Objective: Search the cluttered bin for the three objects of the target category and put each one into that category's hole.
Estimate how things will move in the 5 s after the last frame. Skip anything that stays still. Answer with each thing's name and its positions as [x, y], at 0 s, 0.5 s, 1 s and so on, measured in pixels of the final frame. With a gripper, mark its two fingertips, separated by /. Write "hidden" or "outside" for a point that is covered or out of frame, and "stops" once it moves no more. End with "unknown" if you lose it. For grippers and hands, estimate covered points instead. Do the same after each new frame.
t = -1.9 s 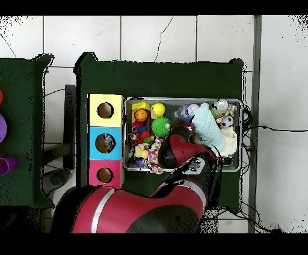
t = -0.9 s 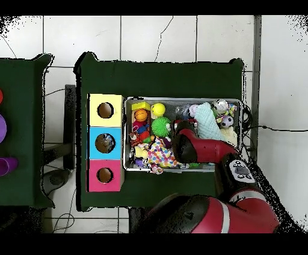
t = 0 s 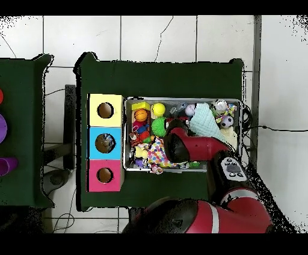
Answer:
crushed clear plastic bottle: [179, 111] [178, 109] [177, 108] [176, 114] [176, 118] [176, 119] [177, 119] [177, 119] [177, 119] [177, 119] hidden
gripper: [176, 112]/[179, 112] [177, 115]/[177, 115] [178, 113]/[178, 113] [178, 112]/[178, 112] [170, 111]/[174, 110] [166, 114]/[176, 112] [164, 116]/[172, 113] [177, 113]/[186, 109] [188, 109]/[197, 105] [176, 106]/[184, 101] [160, 109]/[166, 102]

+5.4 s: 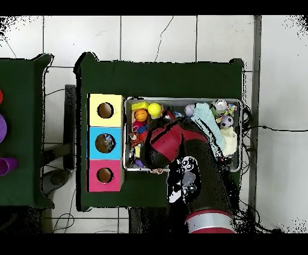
gripper: [166, 114]/[171, 107] [190, 122]/[196, 116] [182, 128]/[187, 121] [173, 133]/[176, 126] [179, 134]/[183, 128] [180, 133]/[185, 127] [180, 133]/[185, 126] [180, 131]/[184, 125] [179, 129]/[184, 122] [178, 123]/[182, 117] [177, 118]/[182, 111]

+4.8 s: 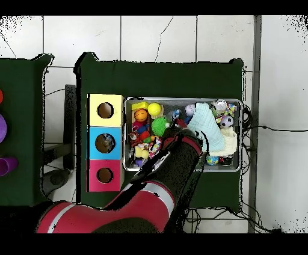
crushed clear plastic bottle: [175, 115] [174, 114] [174, 113] [174, 112] [174, 112] [175, 112] [174, 110] [188, 108] [201, 109] [177, 105] [153, 112]
gripper: [177, 119]/[181, 113] [178, 117]/[182, 111] [176, 117]/[180, 110] [177, 116]/[180, 110] [175, 118]/[178, 113] [177, 116]/[177, 115] [176, 115]/[177, 114] [195, 115]/[196, 114] [199, 115]/[200, 114] [177, 113]/[179, 112] [146, 120]/[148, 119]

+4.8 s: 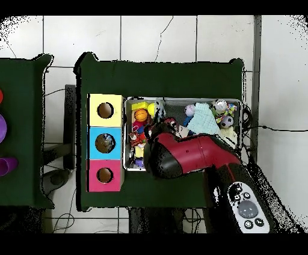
crushed clear plastic bottle: [159, 109] [137, 118] [122, 124] [104, 136] [93, 146] [97, 150] [106, 148] [107, 148] [106, 147] [103, 148] [102, 149]
gripper: [157, 117]/[159, 116] [137, 125]/[139, 124] [124, 131]/[126, 130] [105, 142]/[107, 141] [89, 155]/[91, 154] [97, 158]/[99, 157] [106, 154]/[108, 153] [109, 156]/[111, 155] [106, 158]/[108, 157] [104, 157]/[106, 156] [102, 155]/[104, 154]

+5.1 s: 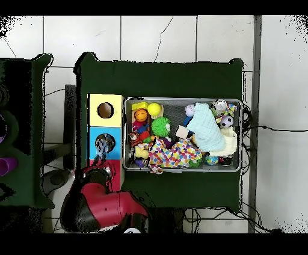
crushed clear plastic bottle: [102, 149] [101, 148] [101, 145] [102, 144] stops
gripper: [102, 155]/[104, 154] [101, 154]/[103, 153] [96, 151]/[106, 148] [95, 153]/[104, 150] [98, 151]/[108, 148] [105, 146]/[109, 145] [107, 144]/[107, 144] [107, 143]/[107, 143] [103, 144]/[113, 142] [108, 143]/[108, 143] [110, 143]/[110, 143]

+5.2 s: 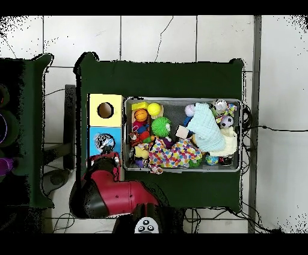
crushed clear plastic bottle: [104, 142] [104, 142] [100, 139] [98, 137] stops
gripper: [110, 145]/[110, 145] [111, 145]/[111, 145] [112, 142]/[112, 142] [111, 139]/[111, 139] [113, 136]/[113, 136] [121, 139]/[121, 139] [122, 134]/[122, 134] [108, 136]/[108, 136] [90, 134]/[90, 134] [87, 130]/[87, 130] [92, 131]/[92, 131]

